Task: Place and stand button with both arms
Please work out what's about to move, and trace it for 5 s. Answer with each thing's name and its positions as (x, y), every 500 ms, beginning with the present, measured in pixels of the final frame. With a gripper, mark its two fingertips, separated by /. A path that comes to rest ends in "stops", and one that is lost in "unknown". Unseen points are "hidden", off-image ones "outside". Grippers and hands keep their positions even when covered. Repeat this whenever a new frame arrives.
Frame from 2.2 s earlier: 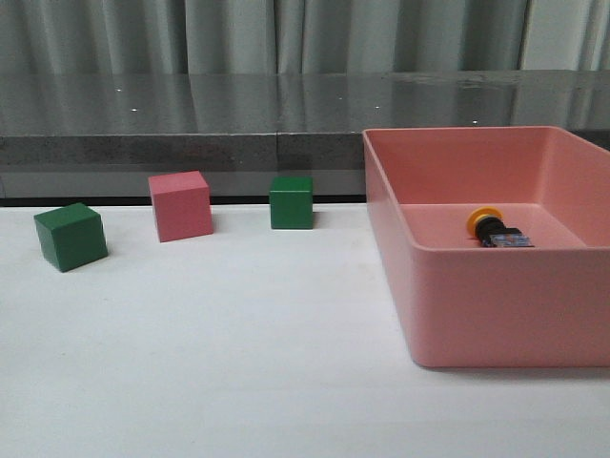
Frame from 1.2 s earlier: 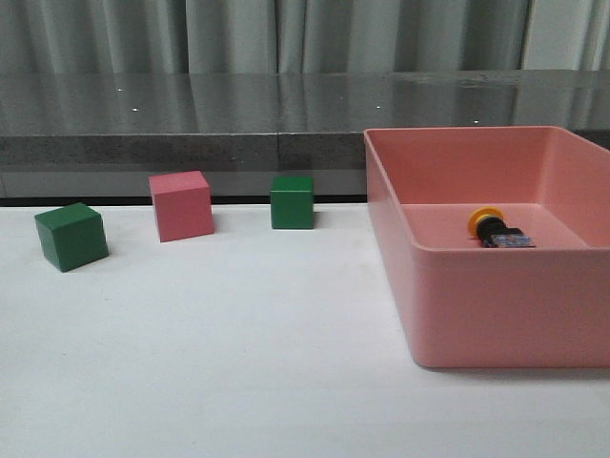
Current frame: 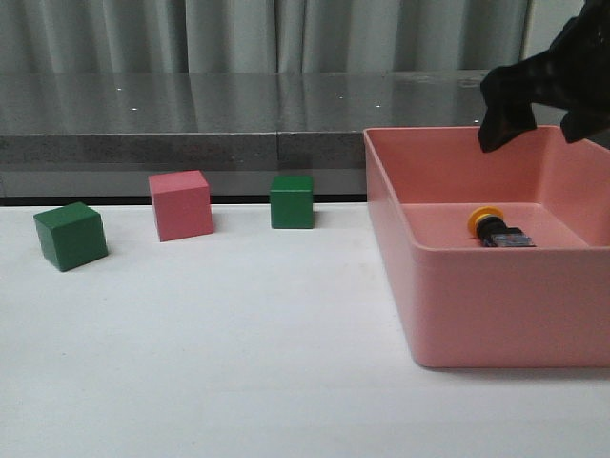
yellow-capped push button: (499, 232) (499, 232) (412, 152) (326, 110) (245, 219) (180, 306) stops
robot's right gripper: (502, 137)/(567, 132) (482, 235)/(542, 229) (491, 224)/(528, 221) (298, 122)/(322, 108) (190, 309)/(200, 279) (186, 331)/(202, 282) (201, 119)/(241, 93) (461, 14)/(491, 13) outside outside outside

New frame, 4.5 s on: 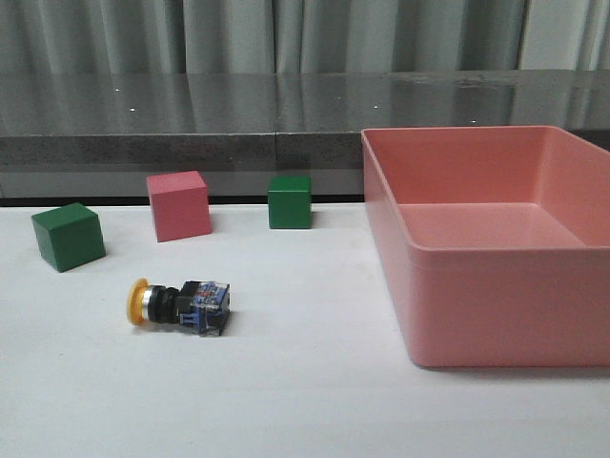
yellow-capped push button: (180, 306) (180, 306) (180, 306) (180, 306) (181, 306) (184, 304) (186, 306) (176, 249) (119, 195) (116, 235) (118, 261)
robot's left gripper: outside outside (23, 111)/(24, 115) (118, 160)/(116, 189) (157, 227)/(149, 262) (169, 298)/(158, 334) (178, 308)/(169, 334) (164, 259)/(154, 278) (100, 172)/(83, 195) (111, 186)/(92, 210) (119, 224)/(98, 247)

